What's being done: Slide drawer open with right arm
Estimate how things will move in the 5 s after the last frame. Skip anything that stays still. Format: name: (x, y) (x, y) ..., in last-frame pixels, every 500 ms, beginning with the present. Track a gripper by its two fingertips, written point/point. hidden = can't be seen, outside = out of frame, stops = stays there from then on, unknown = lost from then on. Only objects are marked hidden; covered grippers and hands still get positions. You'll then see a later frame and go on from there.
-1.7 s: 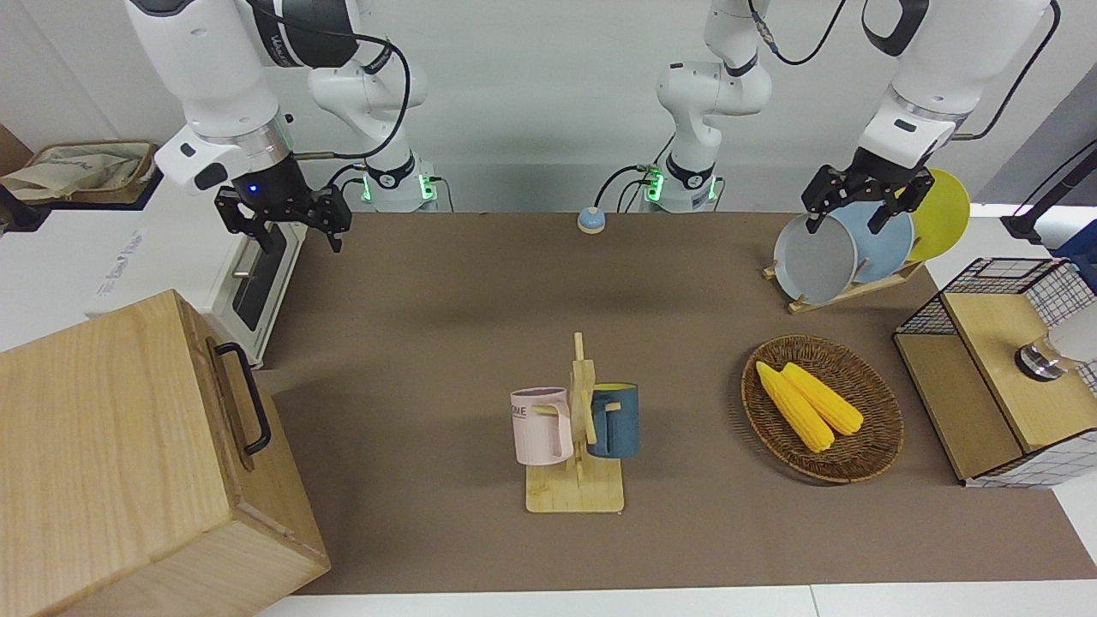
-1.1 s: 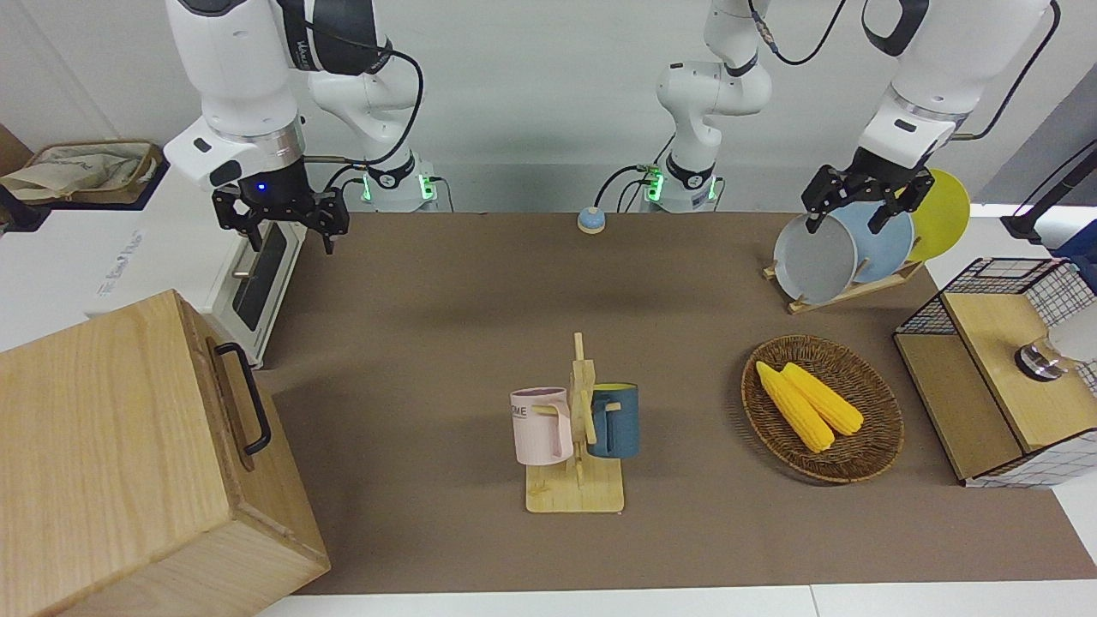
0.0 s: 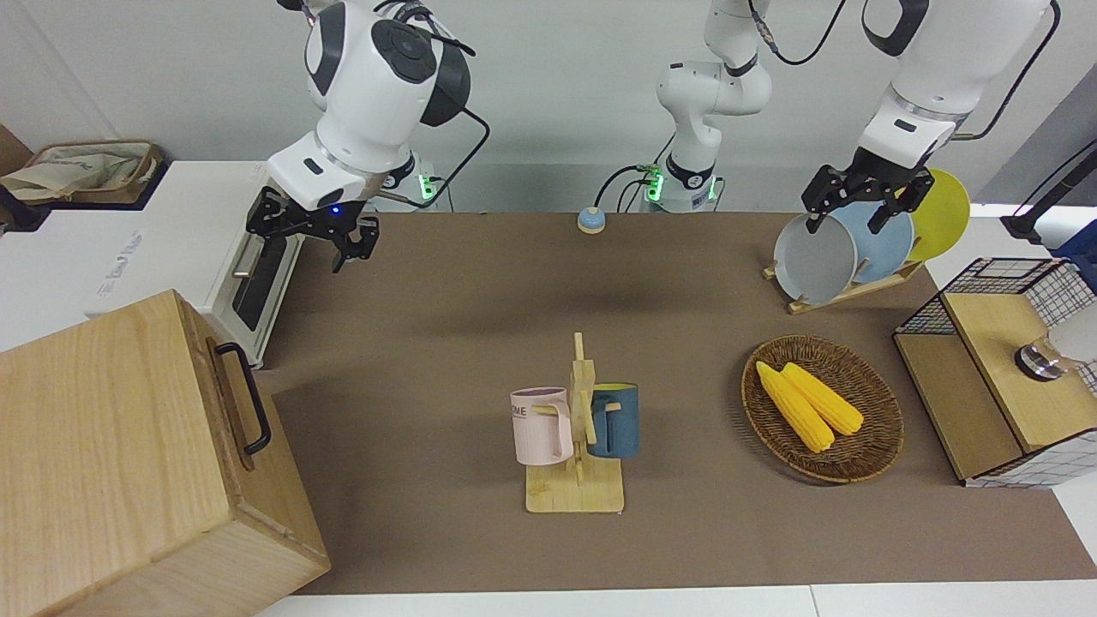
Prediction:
wooden drawer with black handle: (134, 458) (134, 458) (134, 458) (134, 458) (134, 458) (134, 458) (134, 458) (134, 458) (164, 444) (201, 427) (238, 411)
small green packet: hidden hidden hidden hidden hidden hidden hidden hidden hidden (226, 401) (262, 384)
left gripper: (269, 245)/(336, 271) (263, 273)/(319, 302) (258, 291)/(307, 322) (241, 337)/(285, 367) (238, 375)/(279, 404) (238, 388)/(271, 413) (237, 394)/(260, 412) (237, 400)/(249, 411) (271, 387)/(281, 396) (315, 369)/(323, 378) (353, 351)/(362, 362)

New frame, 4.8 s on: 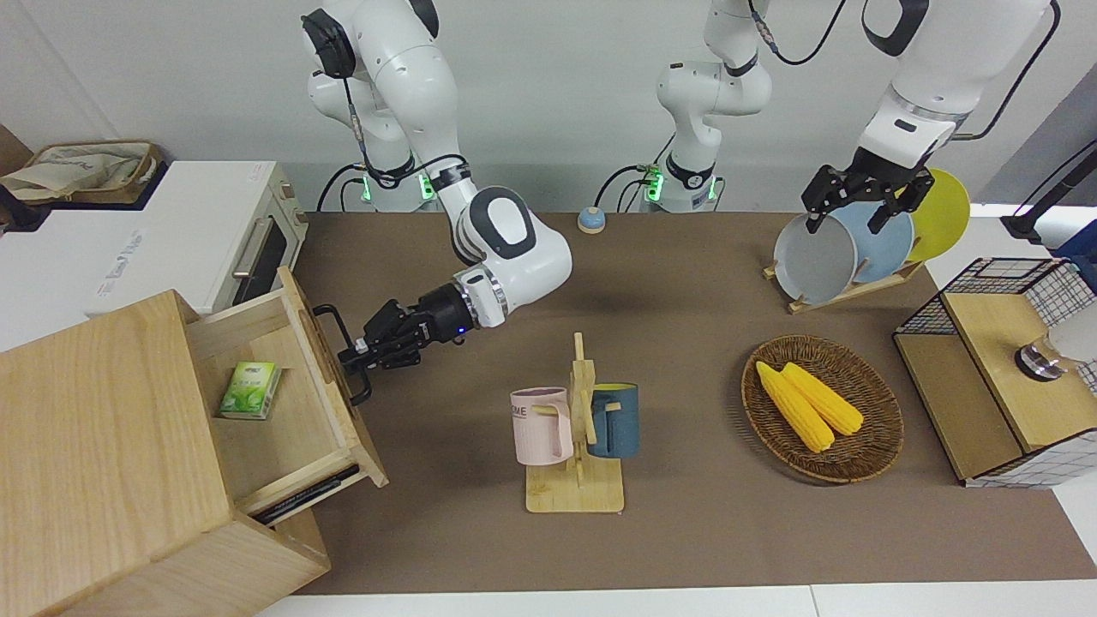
wooden drawer with black handle: (226, 416) (258, 402) (284, 389) (299, 383) (321, 374) stops
small green packet: (250, 389) (282, 375) (308, 364) (323, 357) (345, 348) stops
left gripper: (341, 357)/(350, 367) (374, 342)/(382, 353) (399, 331)/(408, 342) (414, 325)/(423, 335) (435, 313)/(444, 327) (434, 306)/(447, 330) (438, 299)/(461, 326) (442, 292)/(475, 321) (439, 282)/(483, 311) (399, 260)/(459, 282) (307, 228)/(381, 235)

